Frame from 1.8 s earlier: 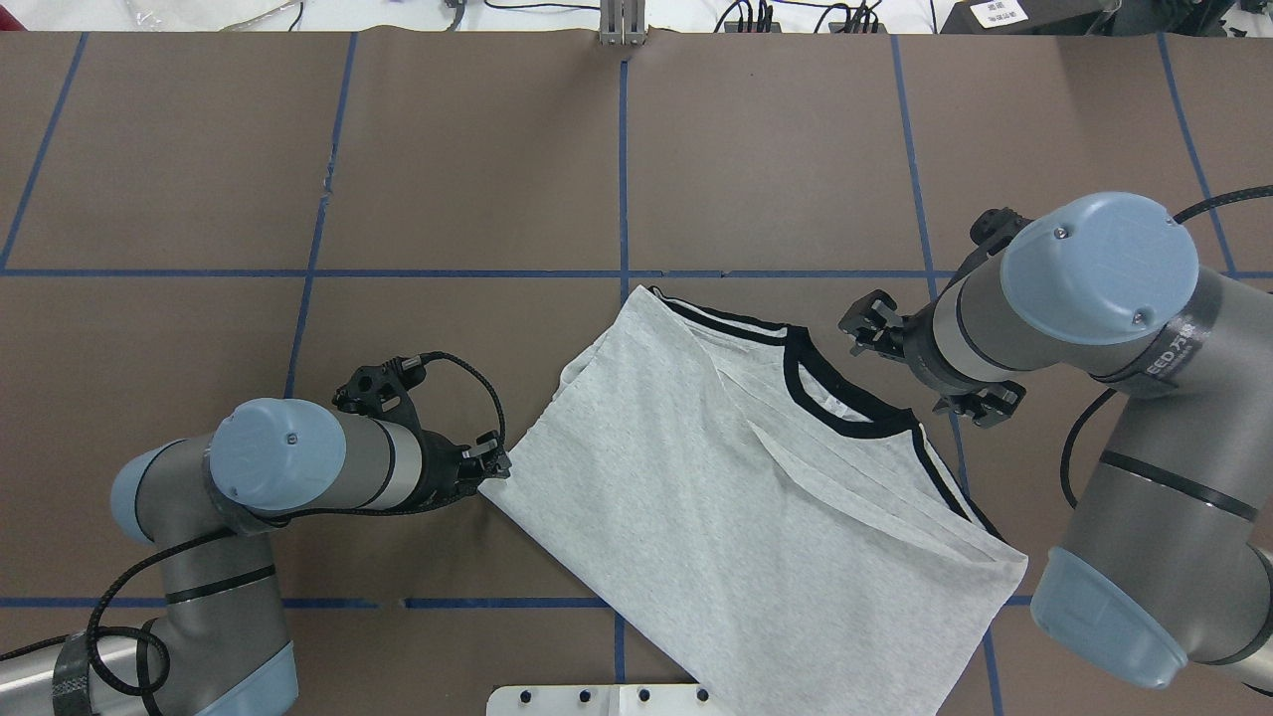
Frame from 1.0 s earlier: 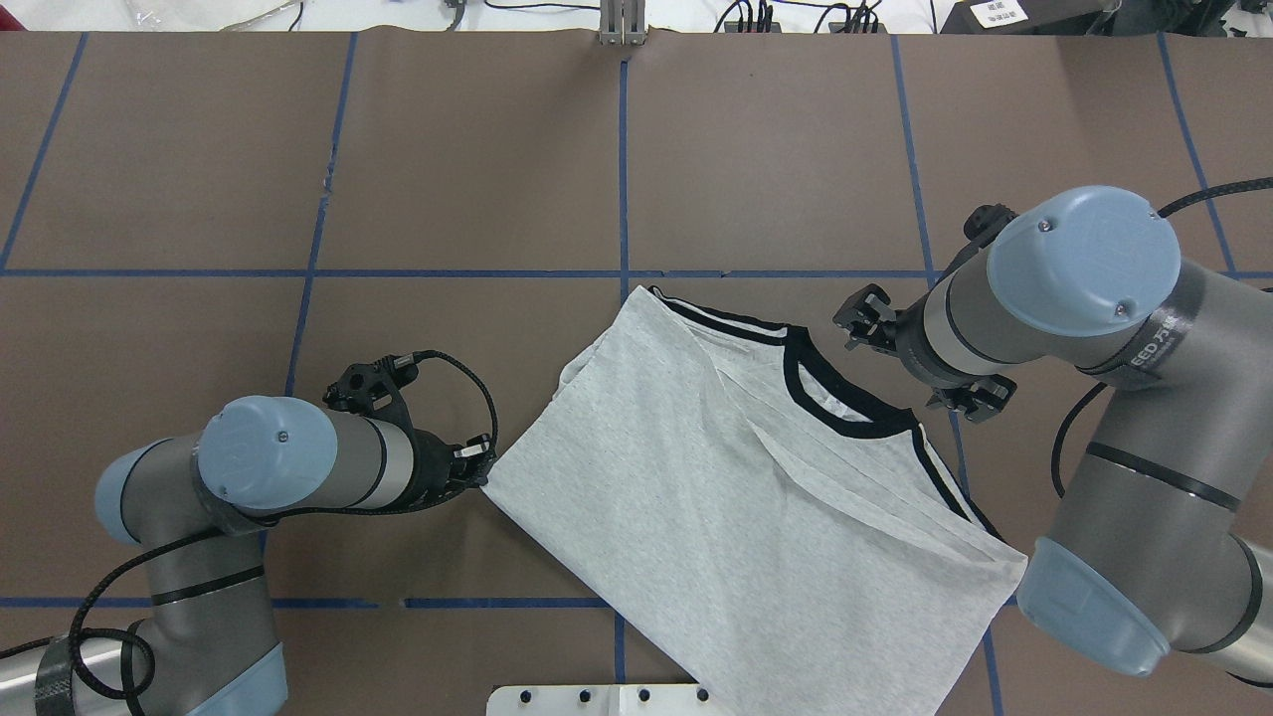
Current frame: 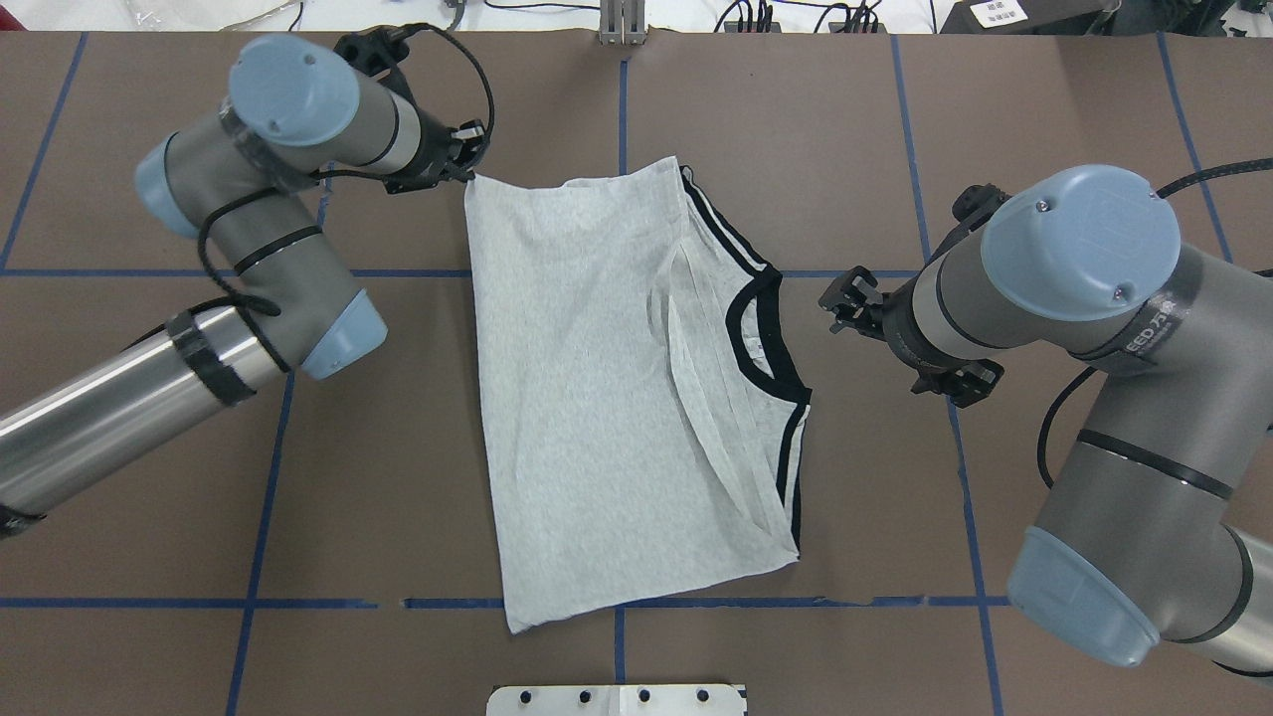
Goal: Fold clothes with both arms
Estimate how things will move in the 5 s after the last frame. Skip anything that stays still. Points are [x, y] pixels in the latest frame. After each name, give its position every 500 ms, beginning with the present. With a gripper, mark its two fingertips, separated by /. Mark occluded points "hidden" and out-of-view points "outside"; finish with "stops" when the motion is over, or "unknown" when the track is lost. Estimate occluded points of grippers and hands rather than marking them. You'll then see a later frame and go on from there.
grey T-shirt with black trim: [625, 390] [607, 350] stops
robot's left gripper: [470, 171]/[471, 170] [497, 107]/[514, 98] [468, 156]/[498, 141] [455, 177]/[484, 162] [454, 186]/[484, 171] [454, 188]/[484, 174] [453, 187]/[483, 173] [448, 189]/[478, 175] stops
robot's right gripper: [839, 328]/[914, 382] [808, 313]/[882, 367] [726, 378]/[801, 414] [684, 464]/[763, 460] [669, 506]/[746, 487] [694, 506]/[768, 484] [772, 520]/[849, 498] [704, 499]/[784, 507] [666, 478]/[726, 527] [670, 504]/[727, 556] [682, 504]/[712, 534]

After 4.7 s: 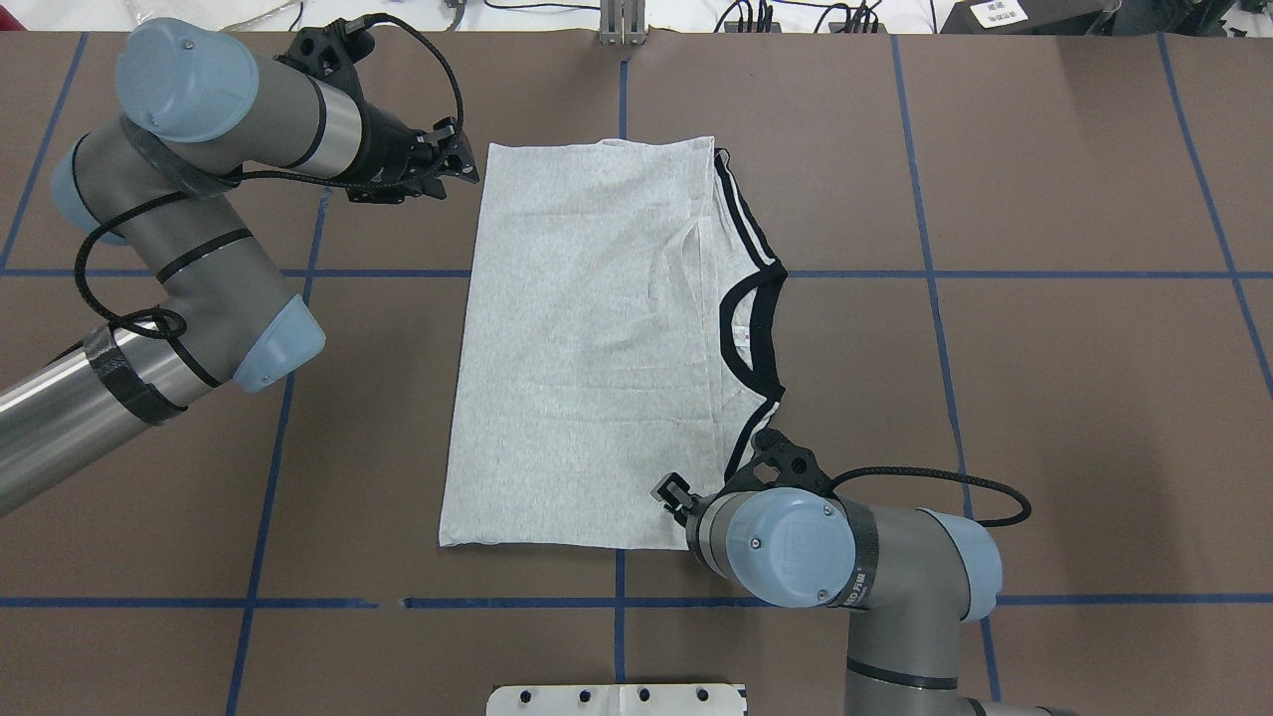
grey T-shirt with black trim: [605, 346] [605, 349] [605, 351] [608, 354] [610, 357] [611, 358] [611, 358] [611, 358] [613, 358] [614, 386] [614, 414]
robot's left gripper: [445, 190]/[475, 175] [439, 192]/[469, 177] [445, 220]/[475, 204] [476, 400]/[509, 379] [448, 532]/[485, 507] [443, 560]/[480, 535] [443, 559]/[472, 539] [454, 555]/[470, 544] [461, 551]/[463, 550] [469, 570]/[471, 568] [458, 573]/[460, 571]
robot's right gripper: [671, 503]/[725, 554] [690, 511]/[702, 523] [687, 509]/[693, 515] [694, 510]/[700, 516] [694, 510]/[700, 517] [694, 510]/[700, 517] [693, 510]/[700, 516] [694, 510]/[700, 517] [697, 511]/[703, 517] [717, 527]/[724, 534] [726, 562]/[732, 571]

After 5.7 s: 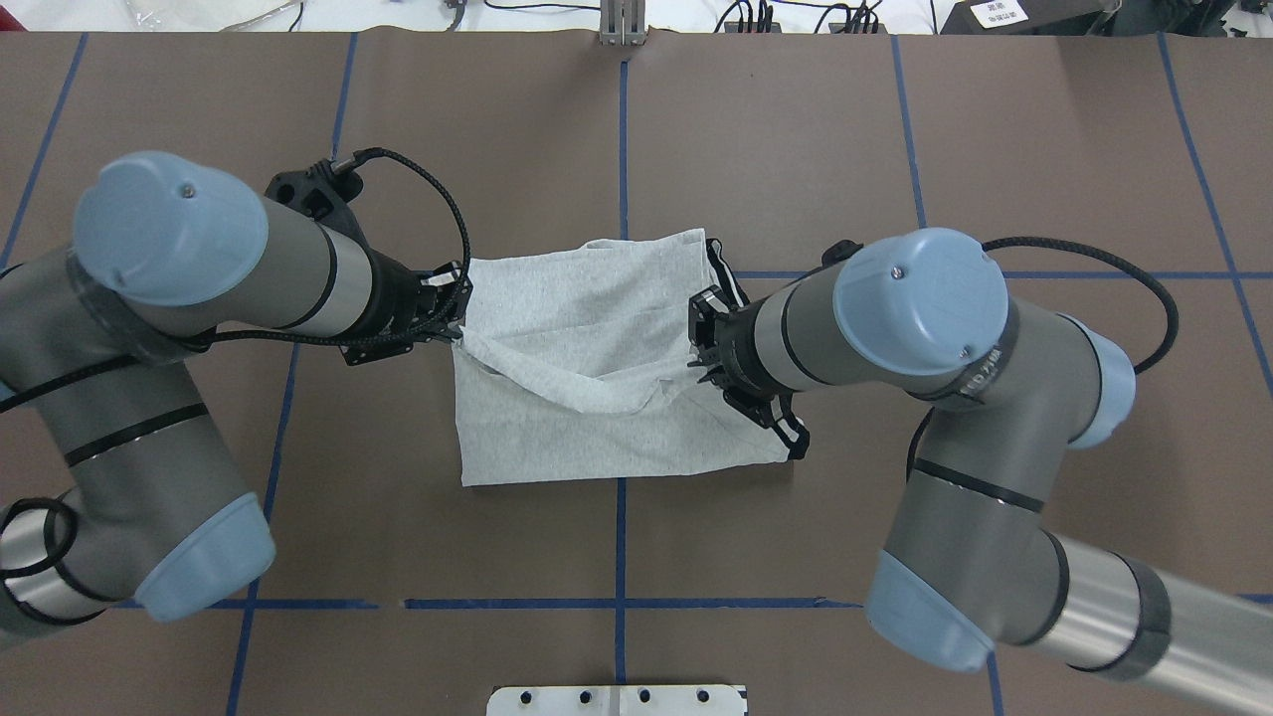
robot's left gripper: [452, 332]/[455, 331] [459, 289]/[461, 288] [460, 261]/[463, 259] [421, 188]/[463, 166] [395, 180]/[442, 170] [265, 152]/[311, 160] [84, 106]/[134, 128] outside outside outside outside
robot's right gripper: [696, 366]/[701, 374] [682, 305]/[687, 312] [670, 250]/[694, 281] [706, 143]/[760, 195] [805, 133]/[866, 172] [954, 141]/[1025, 163] [1096, 160]/[1172, 173] [1248, 207]/outside outside outside outside

